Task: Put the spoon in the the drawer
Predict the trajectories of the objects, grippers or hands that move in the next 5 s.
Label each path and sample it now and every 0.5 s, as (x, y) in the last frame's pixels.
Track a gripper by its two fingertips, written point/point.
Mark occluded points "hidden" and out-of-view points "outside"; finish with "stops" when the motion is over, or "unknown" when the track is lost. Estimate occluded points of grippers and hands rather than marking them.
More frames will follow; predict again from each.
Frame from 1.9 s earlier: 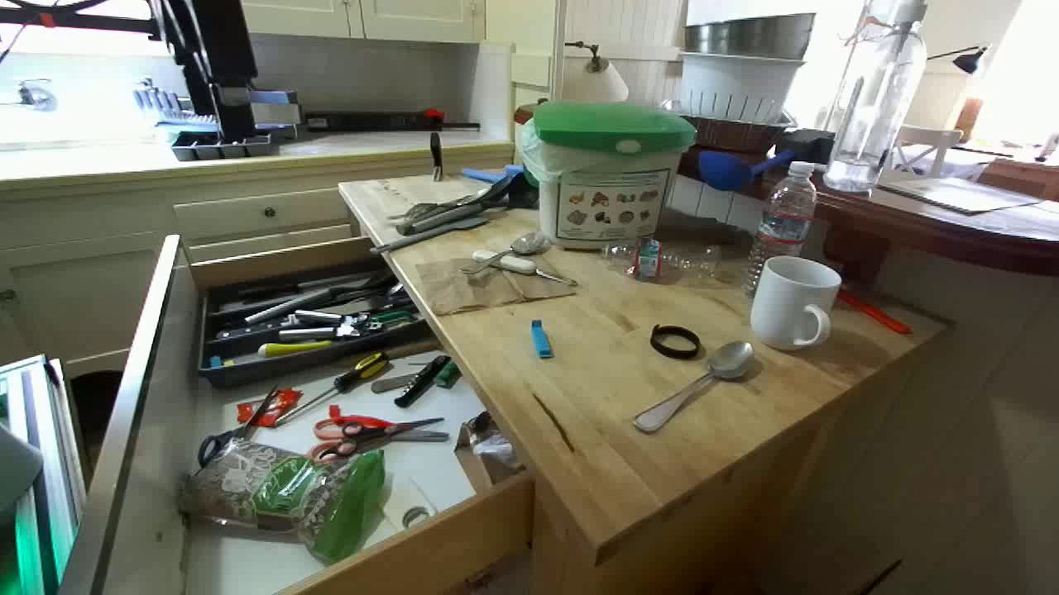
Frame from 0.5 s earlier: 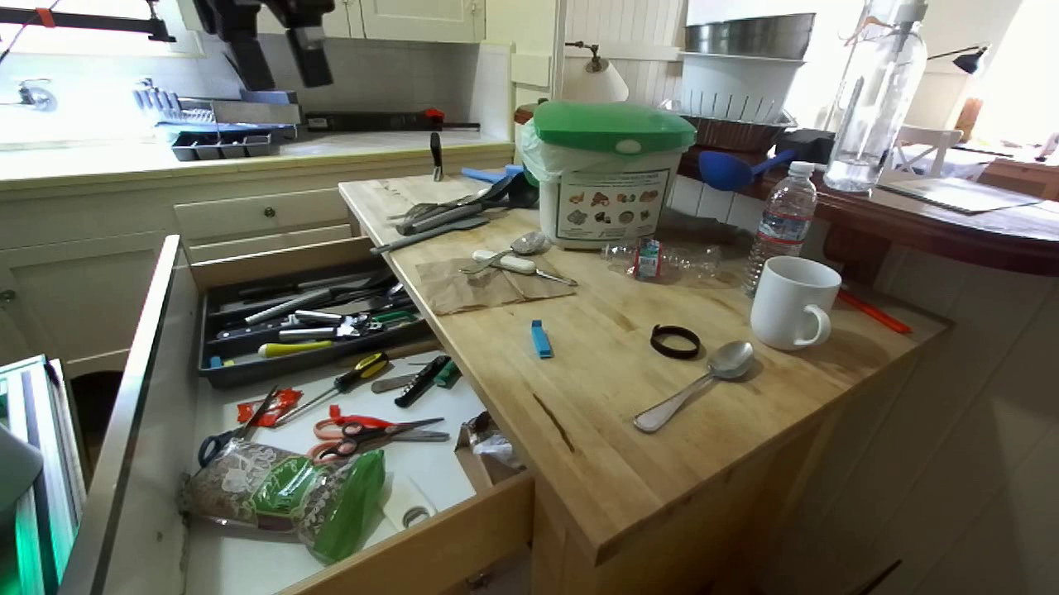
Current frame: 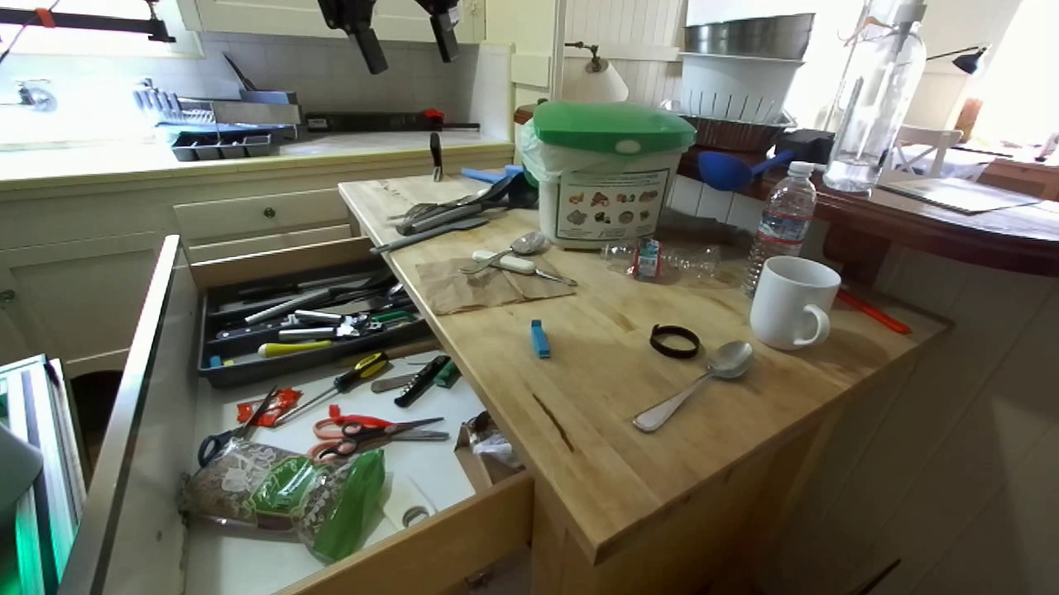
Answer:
metal spoon: (510, 253) (510, 253) (510, 253) (510, 253) (510, 253) (510, 253) (510, 253) (510, 253) (509, 252) (503, 249) (479, 235)
gripper: (450, 60)/(382, 73) (450, 53)/(382, 68) (472, 114)/(405, 111) (511, 174)/(453, 167) (514, 188)/(460, 178) (513, 218)/(465, 203) (512, 262)/(470, 241) (514, 270)/(479, 252) (508, 267)/(485, 257) (497, 261)/(491, 258) (484, 238)/(476, 236)

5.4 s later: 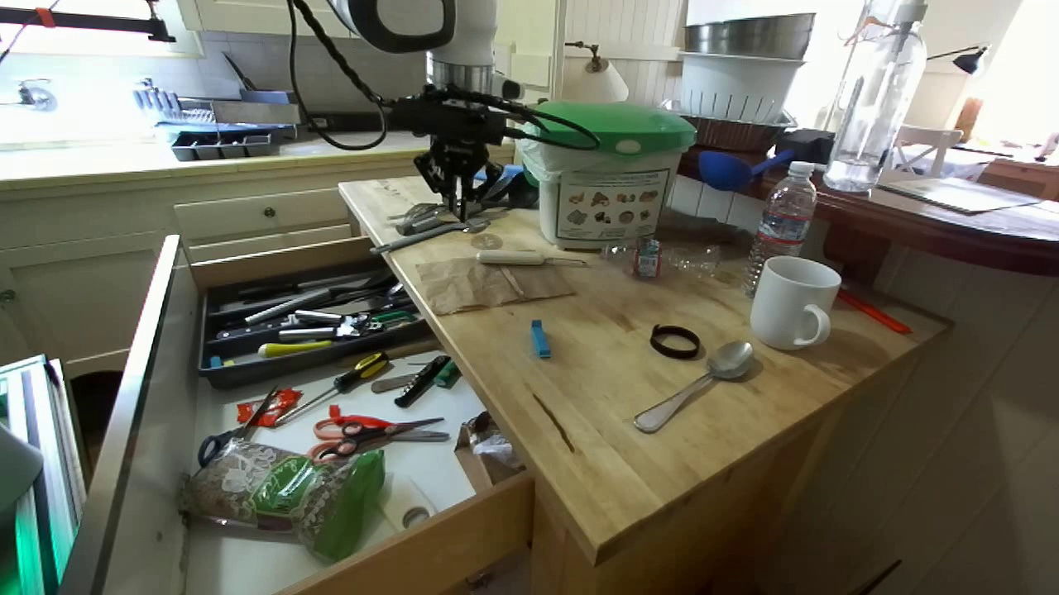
metal spoon: (460, 225) (438, 220) (445, 238) (454, 259) stops
gripper: (463, 222)/(455, 221) (450, 218)/(441, 217) (452, 243)/(444, 241) (461, 271)/(453, 269) (473, 265)/(453, 259) (481, 249)/(434, 235) (460, 245)/(417, 229) (473, 258)/(434, 242) (483, 260)/(450, 249) (475, 259)/(453, 252) (467, 258)/(456, 255)

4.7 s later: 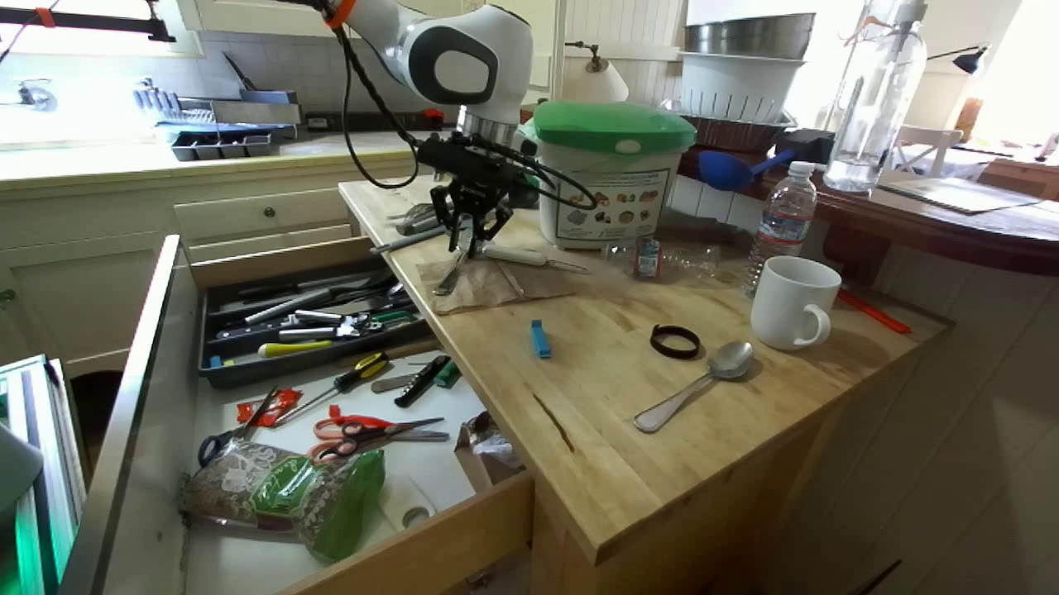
metal spoon: (458, 263) (457, 263) (448, 240) (418, 225) (372, 219) (341, 221) (316, 225) (291, 229) (285, 244) (283, 261) (291, 261)
gripper: (471, 258)/(454, 253) (465, 257)/(460, 256) (457, 236)/(452, 234) (419, 218)/(414, 217) (376, 215)/(371, 213) (328, 224)/(322, 221) (323, 233)/(317, 231) (301, 237)/(295, 234) (270, 251)/(265, 248) (286, 262)/(283, 260) (308, 266)/(305, 263)

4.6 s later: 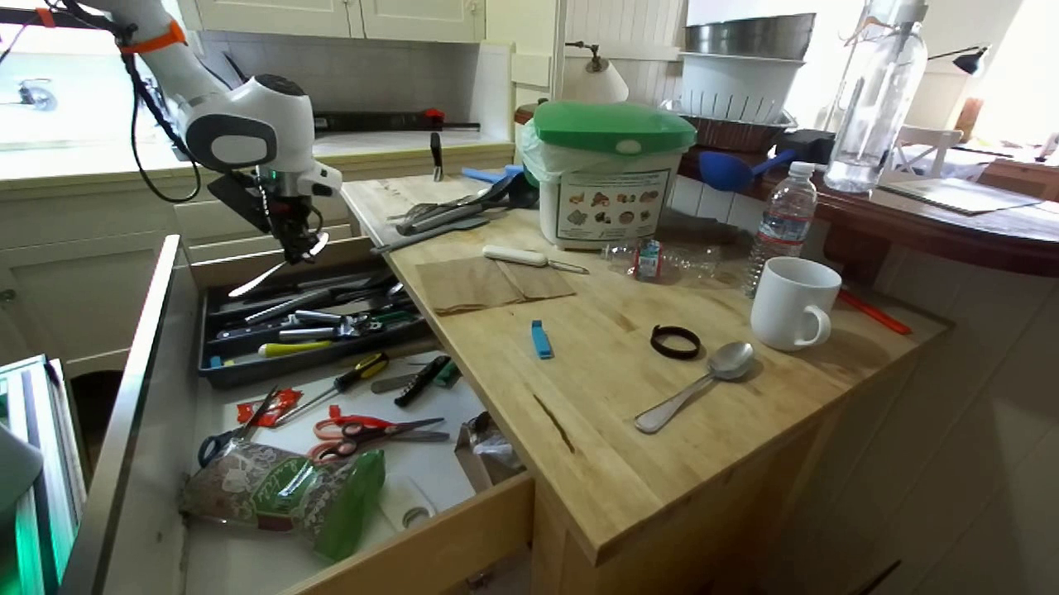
metal spoon: (283, 264) (292, 260) (302, 255) (308, 253) (303, 263) (304, 271) (310, 285) (320, 276) (328, 273) (333, 279) (335, 281)
gripper: (294, 263)/(291, 261) (308, 265)/(305, 263) (324, 248)/(322, 245) (319, 249)/(317, 246) (307, 260)/(305, 257) (309, 268)/(309, 265) (312, 288)/(312, 284) (328, 278)/(327, 274) (332, 268)/(331, 265) (335, 265)/(334, 261) (330, 266)/(325, 244)

